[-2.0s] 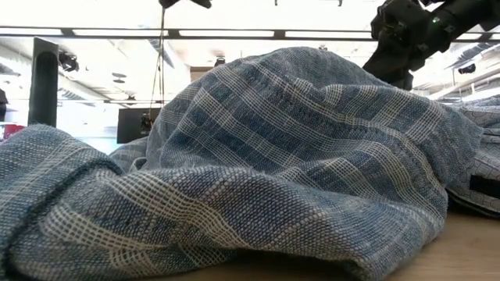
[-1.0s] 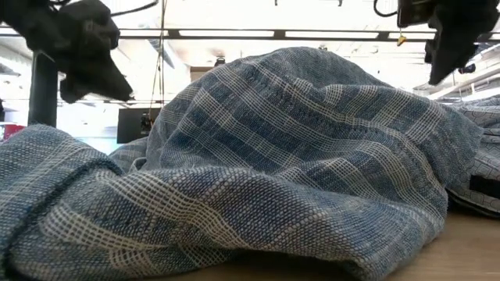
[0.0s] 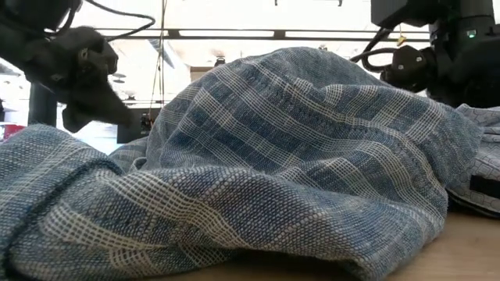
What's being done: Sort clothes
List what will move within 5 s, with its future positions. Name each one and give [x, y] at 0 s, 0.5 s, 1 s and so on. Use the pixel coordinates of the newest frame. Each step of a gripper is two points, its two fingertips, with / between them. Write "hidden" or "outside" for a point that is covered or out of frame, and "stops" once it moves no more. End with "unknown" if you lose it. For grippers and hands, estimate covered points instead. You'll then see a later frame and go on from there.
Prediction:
light gray checked shirt: [475, 151] [443, 98] [347, 59] [246, 28] [264, 30] [275, 31] hidden hidden hidden [323, 58] [344, 64]
robot's left gripper: [131, 124]/[132, 117] [118, 140]/[120, 136] [122, 140]/[124, 136] [123, 146]/[125, 143] [123, 146]/[125, 143] [125, 145]/[127, 141] stops
robot's right gripper: [482, 168]/[476, 169] [408, 45]/[408, 46] outside outside outside outside [263, 94]/[263, 94] [276, 159]/[284, 157] [281, 106]/[293, 107] [292, 39]/[304, 47] [290, 43]/[301, 50]

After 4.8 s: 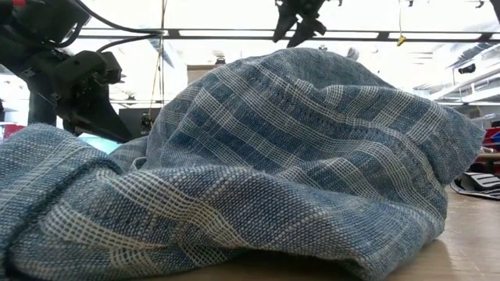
black garment with white print: [477, 185] [477, 185] [477, 185] [477, 185] [480, 180] [473, 143] [413, 79] [357, 37] [302, 32] hidden hidden
robot's right gripper: [275, 40]/[287, 48] [328, 39]/[338, 47] [404, 48]/[416, 54] [481, 130]/[496, 129] outside outside [404, 36]/[405, 36] outside [253, 3]/[254, 3] [242, 66]/[243, 67] [248, 148]/[252, 149]

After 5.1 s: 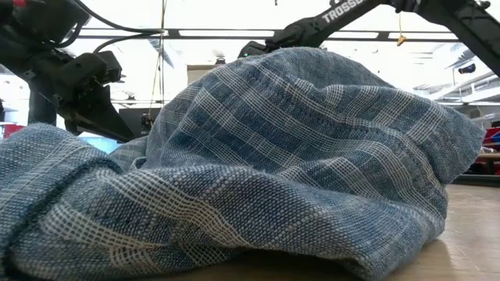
cardboard box: [270, 126] [272, 126] [272, 126] [271, 126] [257, 128] [251, 128] [252, 128] [255, 128] stops
robot's left gripper: [130, 140]/[132, 136] [130, 140]/[132, 136] [131, 139]/[132, 136] [133, 137]/[134, 134] [132, 141]/[133, 138] [132, 142]/[133, 139] [133, 140]/[135, 137] [134, 140]/[135, 136] [133, 140]/[135, 136] [115, 147]/[116, 139] [69, 154]/[71, 145]
robot's right gripper: [246, 154]/[252, 155] [249, 97]/[258, 103] [287, 78]/[295, 85] [284, 104]/[291, 109] [265, 129]/[272, 137] [249, 108]/[257, 116] [279, 143]/[287, 144] [292, 152]/[298, 150] [282, 76]/[288, 79] [324, 45]/[329, 52] [378, 96]/[383, 100]

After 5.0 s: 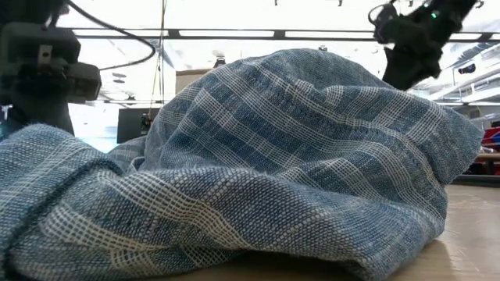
white sock: hidden hidden hidden hidden [74, 97] [148, 68] [221, 39] hidden hidden hidden hidden
robot's left gripper: [69, 154]/[71, 145] [57, 140]/[58, 134] [33, 196]/[32, 195] [15, 144]/[15, 144] [124, 45]/[124, 45] outside outside [253, 67]/[254, 66] [267, 126]/[271, 123] [262, 80]/[266, 74] [216, 18]/[219, 11]
robot's right gripper: [378, 96]/[383, 100] [375, 111]/[381, 115] [373, 109]/[379, 114] [372, 109]/[378, 113] [372, 110]/[378, 114] [372, 110]/[378, 113] [371, 110]/[378, 113] [371, 109]/[377, 113] [371, 109]/[377, 113] [371, 109]/[377, 113] [365, 94]/[368, 103]

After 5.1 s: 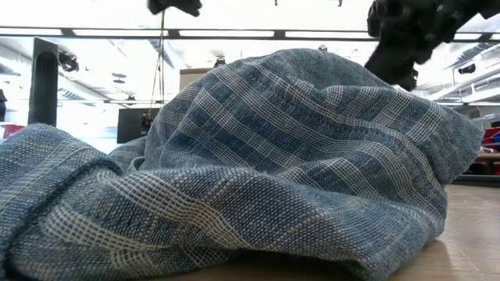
blue plaid cloth: [254, 170] [254, 170] [254, 170] [252, 165] [246, 139] [240, 113] [238, 93] [238, 74] [233, 80] stops
robot's left gripper: [200, 17]/[203, 10] [152, 58]/[153, 52] [130, 103]/[131, 96] [125, 120]/[125, 111] [121, 131]/[121, 123] [124, 131]/[124, 125] stops
robot's right gripper: [361, 81]/[362, 92] [322, 54]/[318, 68] [249, 95]/[252, 105] [240, 180]/[246, 179] [242, 76]/[242, 77] outside outside outside [256, 70]/[258, 72] [265, 105]/[275, 114] [261, 34]/[269, 47]

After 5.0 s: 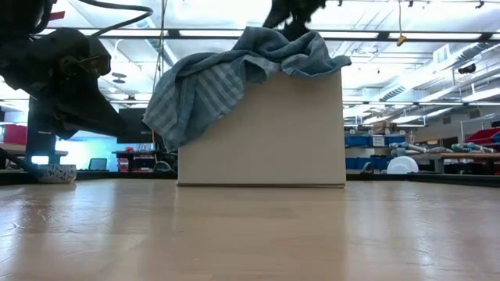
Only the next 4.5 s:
blue plaid cloth: [232, 78] [229, 76] [225, 74] [233, 73] [252, 70] [254, 66] [256, 62] [274, 55] [294, 62] [299, 65]
cardboard box: [261, 127] [261, 127] [261, 127] [280, 129] [287, 129] stops
robot's right gripper: [261, 34]/[269, 47] [253, 27]/[260, 40] [242, 123]/[254, 129] [254, 151]/[266, 153] [260, 62]/[270, 71] [215, 43]/[221, 53] [219, 60]/[220, 61] [267, 34]/[267, 34] [282, 94]/[282, 94] [268, 142]/[275, 143]

